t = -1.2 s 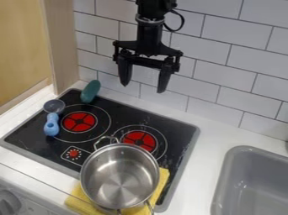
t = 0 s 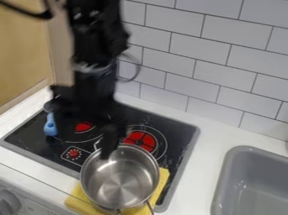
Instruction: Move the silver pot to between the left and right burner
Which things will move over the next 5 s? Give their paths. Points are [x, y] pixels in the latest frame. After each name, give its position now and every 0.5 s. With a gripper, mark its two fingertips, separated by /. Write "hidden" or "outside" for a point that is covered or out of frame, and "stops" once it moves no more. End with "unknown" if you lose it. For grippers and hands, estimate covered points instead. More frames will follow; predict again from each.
silver pot: [120, 178] [120, 178] [120, 178] [129, 159] [139, 140] [148, 122] [143, 116] [135, 112] [132, 112] [130, 112] [128, 111]
black robot gripper: [64, 140]/[104, 159] [60, 161]/[97, 178] [76, 178]/[88, 186] [89, 159]/[99, 165] [101, 139]/[110, 144] [114, 120]/[120, 123] [112, 114]/[118, 116] [107, 111]/[112, 113] [111, 109]/[125, 113] [118, 106]/[142, 112] [125, 104]/[159, 112]

